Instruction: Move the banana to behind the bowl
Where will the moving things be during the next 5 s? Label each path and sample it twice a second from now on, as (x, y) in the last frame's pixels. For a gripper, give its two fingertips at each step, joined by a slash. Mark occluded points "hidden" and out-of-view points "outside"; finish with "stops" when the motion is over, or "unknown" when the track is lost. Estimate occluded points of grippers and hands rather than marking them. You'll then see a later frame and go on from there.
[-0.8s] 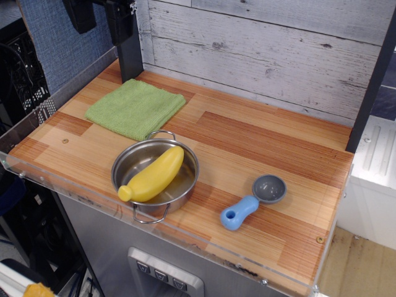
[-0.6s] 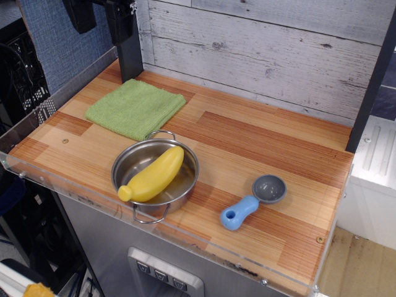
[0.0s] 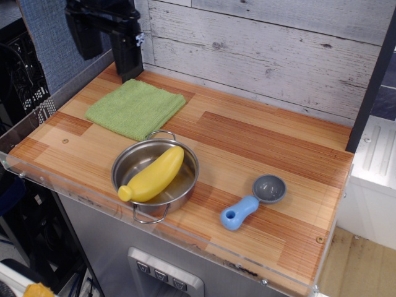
yellow toy banana: (154, 176) (154, 176) (157, 176) (160, 175) (143, 152) (169, 121) (236, 103) (247, 114) (233, 132) (236, 134) (236, 136)
black robot gripper: (92, 57)/(126, 72) (114, 106)/(150, 127) (136, 148)/(171, 172) (151, 173)/(181, 193) (136, 151)/(161, 167) (161, 120)/(187, 137) (224, 106)/(250, 122) (235, 116)/(259, 132) (222, 134)/(246, 149) (221, 133)/(248, 149) (204, 118)/(239, 140)

